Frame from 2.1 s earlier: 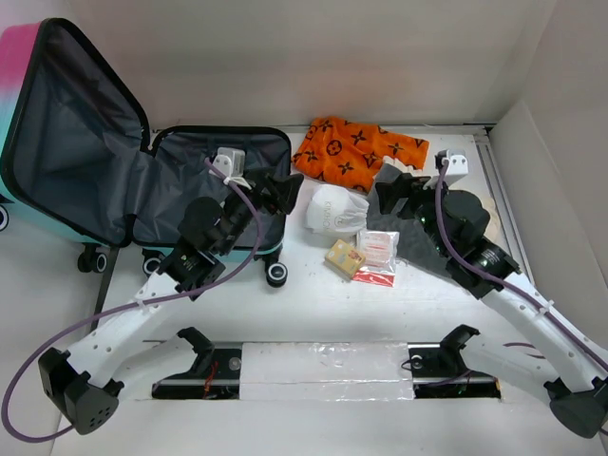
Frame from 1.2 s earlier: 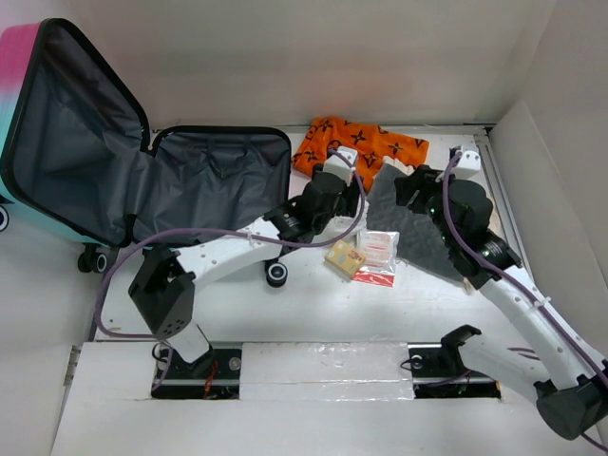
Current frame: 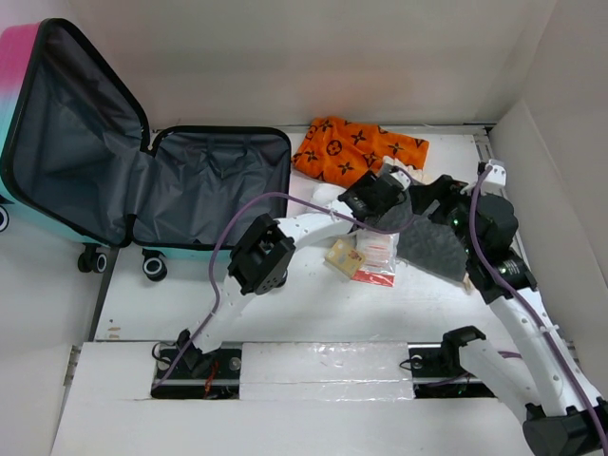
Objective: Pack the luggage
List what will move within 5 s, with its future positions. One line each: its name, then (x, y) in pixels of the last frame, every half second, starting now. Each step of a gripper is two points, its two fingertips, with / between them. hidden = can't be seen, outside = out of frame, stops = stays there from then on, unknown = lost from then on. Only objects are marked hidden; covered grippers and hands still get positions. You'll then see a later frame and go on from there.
white face mask: (336, 210) (338, 208) (295, 194) (163, 185) (173, 212) stops
small yellow box: (345, 258) (345, 258) (345, 258) (345, 258) (345, 258) (345, 258) (342, 255) (258, 184) (221, 204) stops
robot's left gripper: (354, 193)/(368, 207) (352, 195)/(355, 197) (311, 142)/(314, 143) (194, 144)/(229, 125) (264, 175)/(300, 170) (261, 181)/(295, 180) (256, 183)/(289, 182) (236, 177)/(269, 174) (324, 214)/(357, 224) (349, 247)/(374, 259) (363, 253)/(366, 254)
robot's right gripper: (412, 185)/(437, 191) (409, 187)/(432, 192) (403, 178)/(424, 179) (373, 200)/(394, 198) (343, 260)/(369, 254) (334, 263)/(361, 255) (339, 259)/(357, 253) (251, 180)/(276, 169) (374, 184)/(400, 187) (391, 204)/(415, 207) (387, 205)/(410, 208)

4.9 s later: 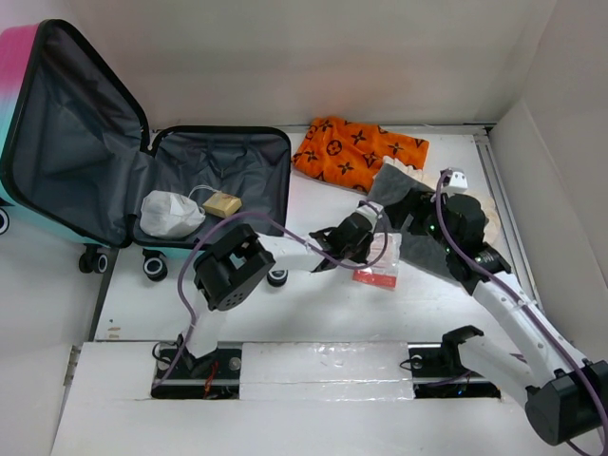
clear packet with red strip: (377, 259) (335, 213) (219, 185) (197, 179) stops
gray cloth with cream ruffle: (427, 222) (427, 222) (427, 222) (427, 222) (421, 225) (399, 233) (389, 233) (389, 233) (389, 233) (388, 231) (336, 194)
robot's left gripper: (367, 251)/(369, 252) (319, 199)/(322, 200) (246, 190)/(279, 179) (330, 226)/(357, 228) (360, 229)/(362, 229) (327, 204)/(333, 204) (315, 225)/(341, 224) (339, 249)/(359, 240) (350, 243)/(359, 238) (339, 231)/(341, 230) (317, 138)/(320, 138)

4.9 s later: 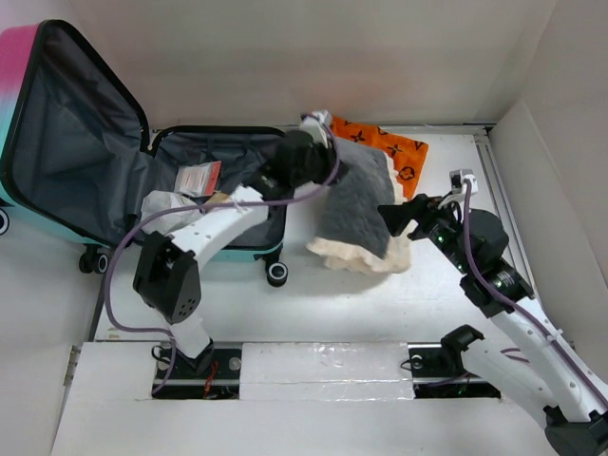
gray cloth with cream ruffle: (362, 207) (257, 164) (214, 195) (209, 197) stops
orange patterned towel: (360, 158) (360, 158) (360, 158) (360, 158) (360, 158) (363, 158) (370, 189) (373, 206) (374, 206) (376, 205) (348, 185)
robot's left gripper: (344, 167)/(346, 168) (213, 141)/(216, 140) (158, 194)/(170, 183) (221, 150)/(244, 141) (342, 179)/(363, 175) (374, 188)/(385, 184) (381, 220)/(383, 220) (339, 237)/(358, 236) (318, 220)/(340, 209) (330, 207)/(332, 205) (351, 153)/(354, 153)
robot's right gripper: (380, 205)/(402, 202) (381, 205)/(404, 200) (379, 208)/(401, 201) (379, 207)/(397, 203) (406, 194)/(432, 192) (398, 199)/(424, 197) (392, 199)/(418, 198) (385, 199)/(410, 196) stops

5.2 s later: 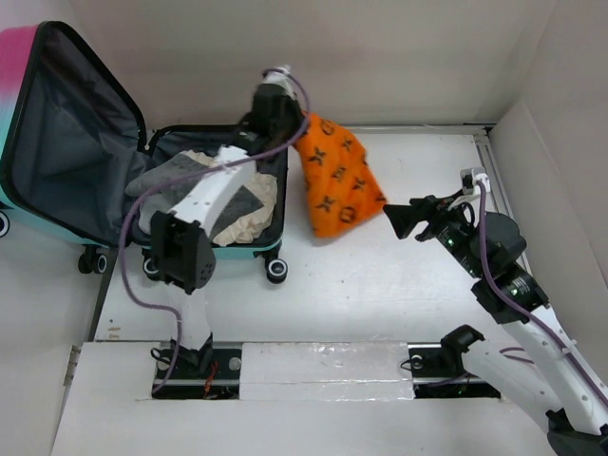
orange patterned towel: (334, 176) (235, 159) (203, 178) stops
robot's left gripper: (304, 123)/(307, 122) (167, 137)/(170, 136) (151, 198)/(158, 188) (130, 197)/(143, 179) (59, 243)/(75, 208) (53, 224)/(69, 194) (53, 217)/(65, 195) (50, 218)/(65, 192) (44, 228)/(59, 193) (41, 212)/(54, 189) (31, 214)/(32, 210)
robot's right gripper: (385, 204)/(410, 198) (386, 207)/(409, 200) (379, 212)/(402, 203) (366, 222)/(366, 222) (347, 241)/(356, 232) (350, 253)/(359, 243) (350, 257)/(360, 247) (350, 255)/(361, 246) (348, 257)/(358, 248) (350, 261)/(360, 251) (349, 263)/(359, 254)

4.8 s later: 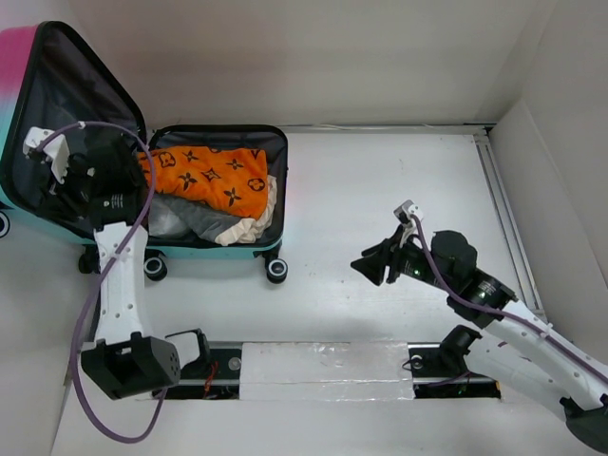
pink and teal suitcase: (129, 160) (129, 160) (129, 160) (129, 160) (129, 160) (129, 160) (129, 160) (140, 157) (188, 155) (215, 169) (219, 173)
robot's left gripper: (35, 212)/(39, 202) (17, 94)/(22, 85) (125, 32)/(150, 14) (168, 203)/(183, 188) (123, 250)/(141, 220) (58, 252)/(70, 218) (40, 216)/(49, 189) (58, 205)/(60, 201) (166, 162)/(170, 161) (237, 168)/(261, 184) (154, 103)/(175, 91)
robot's right gripper: (350, 262)/(361, 253) (346, 264)/(355, 256) (343, 255)/(353, 247) (338, 256)/(348, 248) (330, 265)/(339, 256) (331, 268)/(339, 258) (329, 271)/(337, 261) (328, 269)/(337, 260) (324, 266)/(334, 258) (322, 230)/(334, 224) (326, 202)/(326, 202)

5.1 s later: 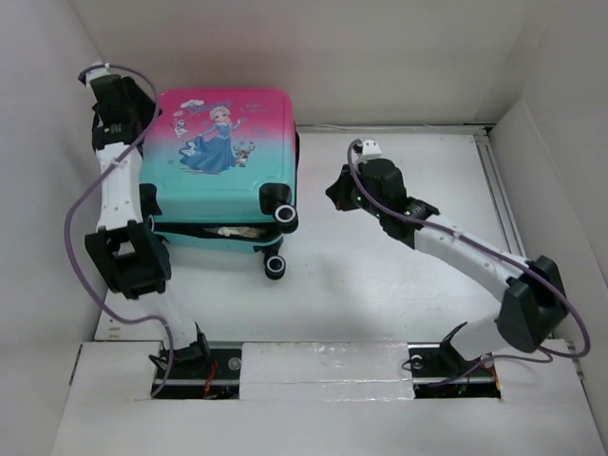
pink and teal suitcase: (219, 173) (219, 173) (271, 173) (302, 174) (304, 187) (306, 193) (306, 193) (303, 192) (295, 188) (304, 192) (304, 192)
gray cloth with cream ruffle: (214, 191) (214, 191) (264, 191) (297, 193) (309, 198) hidden hidden hidden hidden hidden hidden
robot's left gripper: (136, 120)/(152, 107) (130, 151)/(140, 141) (194, 181)/(202, 171) (224, 214)/(234, 206) (246, 261)/(270, 253) (229, 187)/(256, 170) (213, 101)/(235, 86) (218, 159)/(235, 145) (195, 222)/(208, 204) (206, 217)/(219, 205) (203, 147)/(220, 128)
robot's right gripper: (328, 190)/(328, 190) (308, 179)/(308, 179) (355, 187)/(355, 187) (376, 146)/(376, 146) (369, 116)/(382, 116) (394, 144)/(394, 144) (393, 213)/(393, 213) (376, 212)/(376, 212) (354, 148)/(355, 148) (357, 126)/(358, 126) (405, 224)/(405, 224)

